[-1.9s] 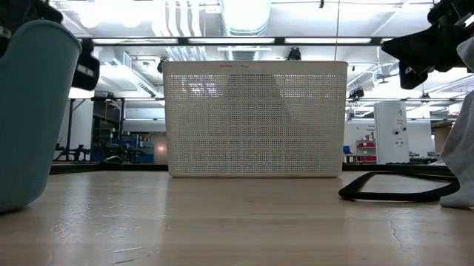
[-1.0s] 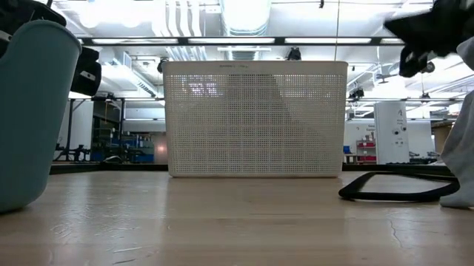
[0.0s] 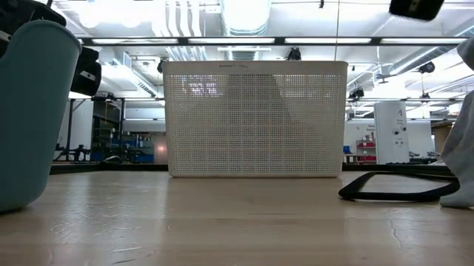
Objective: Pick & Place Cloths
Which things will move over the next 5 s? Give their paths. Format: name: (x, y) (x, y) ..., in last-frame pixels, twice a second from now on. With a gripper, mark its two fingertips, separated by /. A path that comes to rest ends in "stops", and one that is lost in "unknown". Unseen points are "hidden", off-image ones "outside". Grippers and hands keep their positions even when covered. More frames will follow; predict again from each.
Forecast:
grey cloth: (464, 140) (464, 140) (464, 140) (464, 136) (465, 131) (447, 54) hidden hidden hidden hidden hidden
robot's right gripper: outside outside outside outside outside outside outside outside outside outside (355, 16)/(355, 16)

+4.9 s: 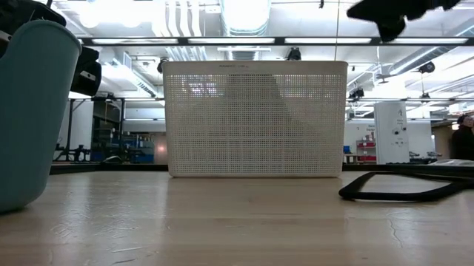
robot's right gripper: (349, 11)/(349, 11) (368, 15)/(368, 15) (378, 9)/(378, 9) (387, 11)/(387, 11) (385, 38)/(385, 38) (375, 57)/(375, 57) stops

